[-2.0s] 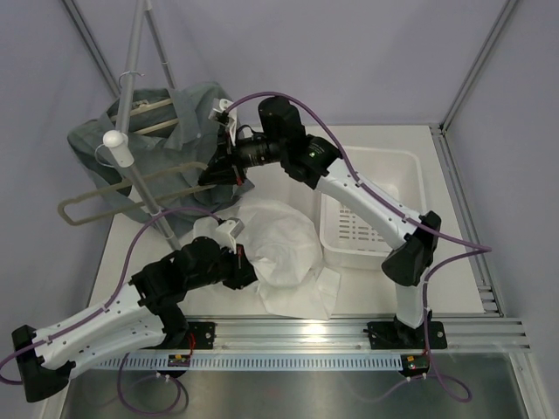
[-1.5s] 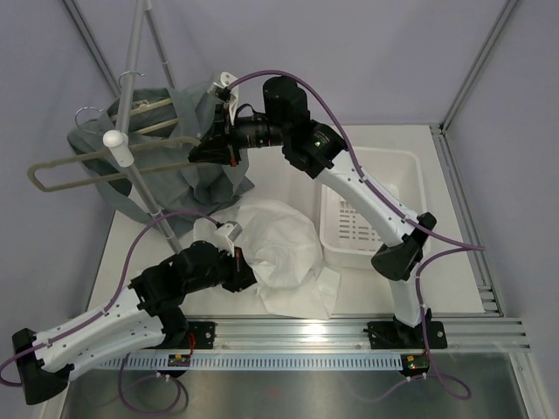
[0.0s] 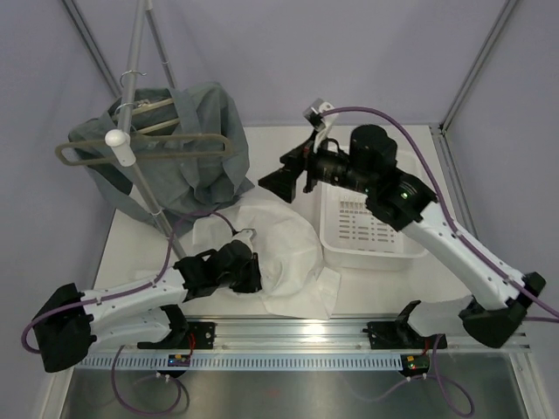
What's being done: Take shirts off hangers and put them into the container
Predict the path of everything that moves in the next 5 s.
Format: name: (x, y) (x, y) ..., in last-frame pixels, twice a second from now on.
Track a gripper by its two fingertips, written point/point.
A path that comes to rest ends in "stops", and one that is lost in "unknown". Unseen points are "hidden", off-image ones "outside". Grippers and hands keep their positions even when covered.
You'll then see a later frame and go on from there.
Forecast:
white shirt: (273, 255) (270, 258) (267, 261) (266, 262) (266, 247) (337, 164) (383, 182) (388, 174) (387, 175) (392, 176) (402, 181)
robot's left gripper: (260, 284)/(264, 285) (273, 256)/(303, 264) (256, 226)/(286, 227) (261, 245)/(289, 247) (279, 231)/(280, 231) (341, 112)/(342, 112) (401, 154)/(402, 154) (405, 158)/(405, 159) (399, 155)/(399, 155) (401, 175)/(401, 175) (398, 185)/(398, 185)
robot's right gripper: (261, 181)/(281, 159) (337, 231)/(354, 205) (366, 256)/(381, 228) (384, 267)/(397, 236) (416, 282)/(428, 247) (427, 261)/(445, 236) (350, 242)/(350, 242) (308, 238)/(308, 238) (296, 247)/(296, 247) (299, 216)/(299, 216) (340, 209)/(340, 209)

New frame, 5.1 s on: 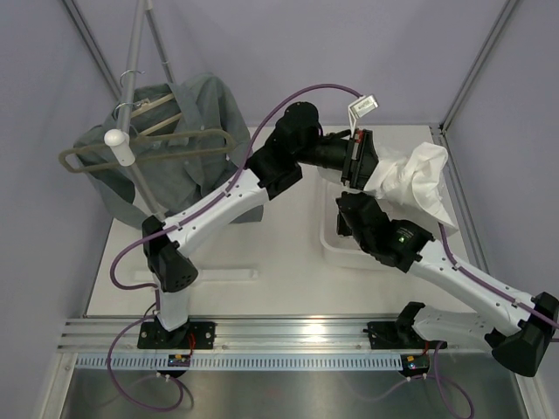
white shirt: (405, 183) (402, 197) (376, 197) (360, 213) (354, 228) (339, 230) (341, 225) stops
white plastic basket: (374, 207) (374, 209) (362, 222) (356, 225) (355, 225) (343, 222) (339, 218) stops
robot's left gripper: (398, 188)/(398, 188) (394, 199)/(395, 199) (380, 183)/(381, 183) (371, 196)/(372, 195) (339, 212)/(340, 212) (316, 221)/(317, 222) (312, 216)/(314, 217) stops
robot's right gripper: (343, 213)/(343, 213) (346, 237)/(346, 237) (319, 263)/(319, 263) (317, 246)/(317, 246) (359, 214)/(390, 215) (359, 212)/(392, 220) (369, 204)/(401, 213) (392, 190)/(419, 206) (393, 199)/(411, 217) (391, 194)/(397, 199) (380, 197)/(380, 197)

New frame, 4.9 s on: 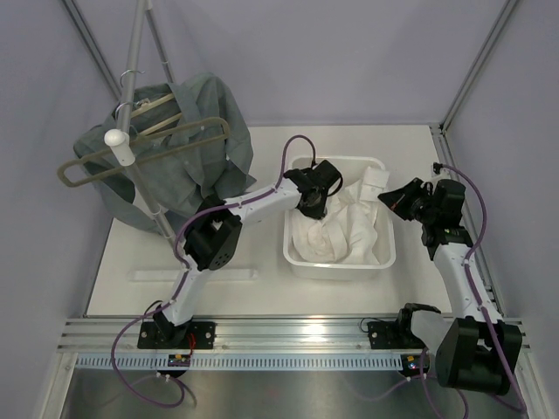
white shirt: (340, 223) (332, 226) (333, 225) (333, 225) (342, 222) (361, 216) stops
white plastic basket: (339, 217) (334, 219) (334, 219) (334, 219) (342, 217) (363, 210) stops
robot's left gripper: (311, 217)/(315, 217) (299, 215)/(319, 220) (283, 198)/(309, 202) (257, 234)/(257, 234) (275, 234)/(275, 234) (295, 215)/(295, 215) (255, 246)/(274, 252) (255, 289)/(265, 294) (265, 300)/(268, 302) stops
robot's right gripper: (381, 197)/(381, 197) (359, 206)/(359, 207) (363, 201)/(386, 207) (379, 207)/(379, 207) (379, 174)/(379, 174) (377, 163)/(377, 163) (328, 102)/(350, 100) (280, 80)/(280, 80) (243, 117)/(243, 117) (221, 150)/(221, 150) (230, 122)/(249, 109)

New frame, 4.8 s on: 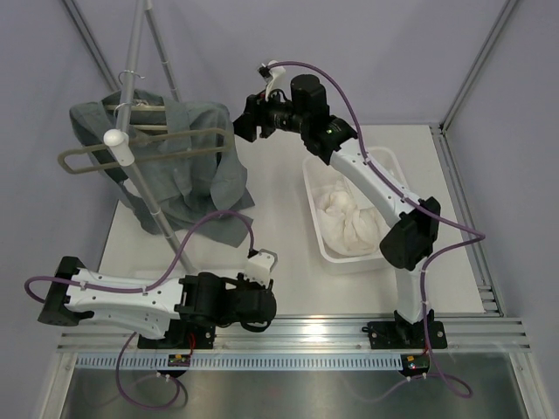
gray shirt: (171, 164) (171, 164) (171, 164) (171, 164) (172, 165) (165, 170) (156, 176) (145, 182) (156, 185) (215, 174) (296, 178)
olive-beige hanger: (145, 148) (145, 148) (145, 148) (145, 149) (146, 149) (144, 152) (138, 157) (136, 166) (144, 170) stops
cream hanger: (147, 116) (147, 116) (147, 116) (147, 116) (147, 116) (138, 124) (123, 134) (109, 142) (137, 135) (224, 119) (301, 142)
robot's left gripper: (263, 303)/(268, 305) (264, 303)/(271, 305) (266, 303)/(273, 306) (264, 303)/(274, 307) (260, 305)/(271, 310) (260, 307)/(272, 312) (263, 308)/(275, 314) (262, 309)/(273, 314) (262, 308)/(274, 314) (266, 310)/(280, 318) (282, 284)/(295, 292)
robot's right gripper: (229, 130)/(242, 120) (232, 117)/(252, 102) (231, 104)/(249, 83) (218, 118)/(228, 96) (210, 129)/(213, 117) (200, 126)/(200, 125) (195, 125)/(195, 124) (176, 139)/(176, 137) (182, 134)/(182, 133) (268, 126)/(269, 125) (348, 178)/(349, 178)

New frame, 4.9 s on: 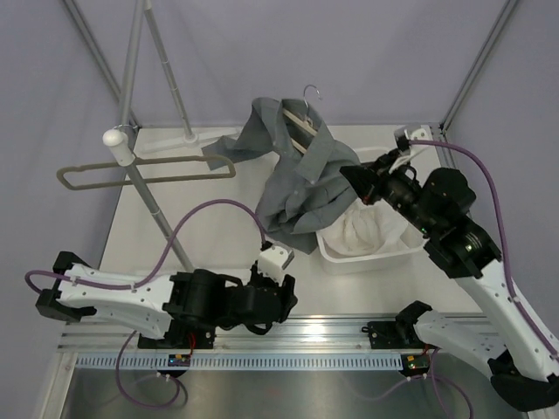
gray shirt: (297, 173) (293, 211) (289, 250) (291, 257) (295, 260) (298, 260) (295, 260) (312, 267) (317, 264) (296, 258) (296, 261)
cream hanger: (302, 135) (295, 188) (289, 240) (291, 252) (295, 255) (298, 251) (293, 246) (286, 244) (282, 232) (298, 233) (302, 236)
robot's left gripper: (282, 290)/(296, 299) (274, 235)/(289, 243) (283, 229)/(300, 236) (284, 229)/(296, 233) (299, 234)/(299, 234) (302, 226)/(302, 226) (292, 220)/(292, 220) (273, 216)/(273, 216) (263, 207)/(263, 207) (286, 202)/(286, 202) (287, 207)/(287, 207)
robot's right gripper: (343, 167)/(345, 167) (345, 230)/(346, 229) (351, 260)/(351, 259) (356, 272)/(356, 271) (359, 273)/(359, 272) (362, 287)/(367, 264) (371, 287)/(372, 282) (390, 270)/(390, 270) (437, 267)/(437, 267) (358, 239)/(368, 237) (382, 241)/(393, 226)

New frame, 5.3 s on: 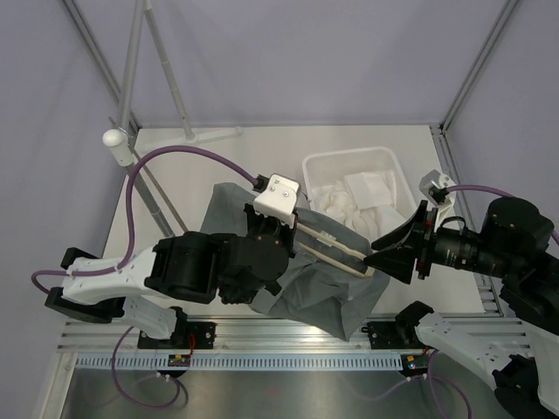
gray shirt: (299, 264) (304, 265) (325, 260) (324, 249) (322, 251) (325, 282) (325, 289) (304, 265) (281, 238) (265, 228) (260, 196)
olive-beige hanger: (148, 176) (147, 176) (147, 176) (148, 178) (148, 178) (148, 181) (148, 182) (144, 176) (141, 169) (140, 160) (138, 158)
cream hanger: (302, 237) (313, 243) (347, 231) (353, 220) (360, 235) (350, 278) (354, 289) (365, 279) (377, 268) (358, 274) (381, 254)
robot's left gripper: (293, 208)/(293, 208) (293, 203)/(309, 210) (241, 202)/(273, 214) (285, 239)/(317, 258) (234, 227)/(271, 241) (248, 236)/(276, 263) (272, 257)/(273, 258) (196, 202)/(196, 202) (224, 184)/(224, 184) (224, 149)/(224, 149) (217, 86)/(217, 86)
robot's right gripper: (364, 258)/(371, 243) (364, 258)/(364, 258) (393, 262)/(393, 262) (395, 225)/(395, 225) (411, 260)/(411, 260) (417, 304)/(417, 304) (424, 318)/(424, 318) (422, 313)/(422, 313) (471, 313)/(471, 313) (438, 324)/(438, 324) (446, 319)/(446, 319)

